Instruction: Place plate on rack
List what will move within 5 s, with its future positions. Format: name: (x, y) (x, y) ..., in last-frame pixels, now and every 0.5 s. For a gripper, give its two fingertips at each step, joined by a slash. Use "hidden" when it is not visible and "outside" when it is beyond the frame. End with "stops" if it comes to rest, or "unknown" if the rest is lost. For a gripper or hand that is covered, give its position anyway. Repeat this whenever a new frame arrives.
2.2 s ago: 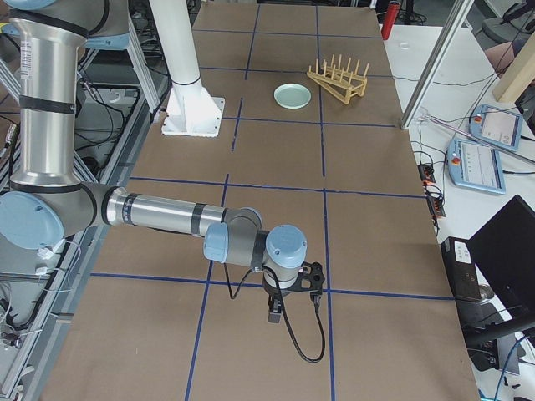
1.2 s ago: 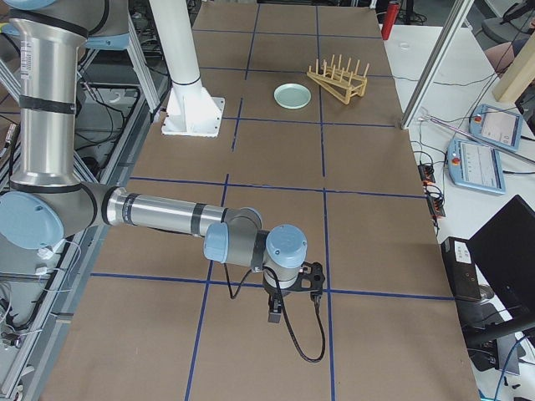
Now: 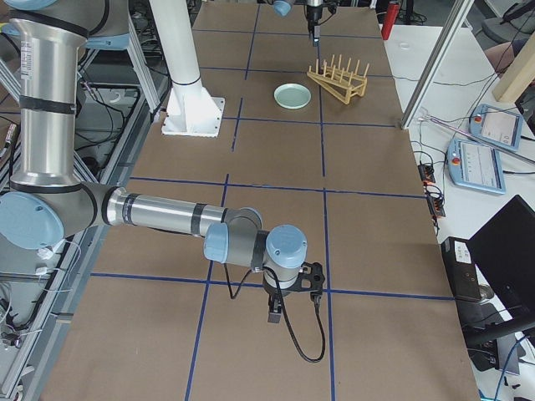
pale green plate: (293, 96) (293, 96) (293, 96) (293, 96) (293, 95) (294, 94) (294, 93) (319, 67) (343, 43) (353, 41) (364, 38)
right gripper: (315, 46)/(311, 39) (310, 79)/(306, 72) (304, 103)/(301, 96) (297, 109)/(296, 103) (296, 108)/(296, 103) (297, 104)/(297, 100) (298, 100)/(298, 98) (326, 62)/(325, 61) (353, 27)/(351, 27) (361, 24)/(359, 24) (369, 20)/(366, 22)

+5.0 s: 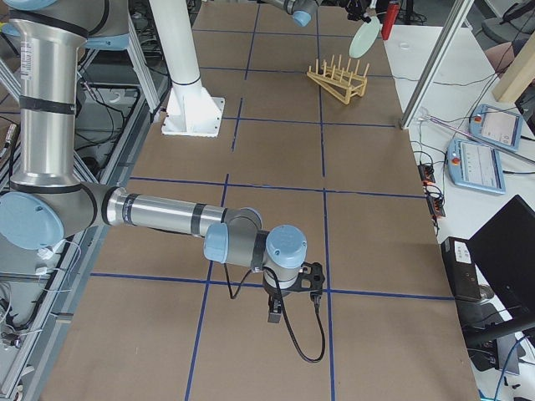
pale green plate: (364, 38) (361, 45) (359, 49) (359, 53) (358, 57) (357, 61) (356, 65) stops
right gripper: (369, 20)/(367, 22) (366, 29)/(363, 30) (364, 34)/(362, 35) (363, 38)/(360, 39) (362, 42)/(359, 43) (362, 44)/(357, 47) (361, 46)/(355, 51) (359, 37)/(353, 43) (353, 14)/(349, 20) outside outside

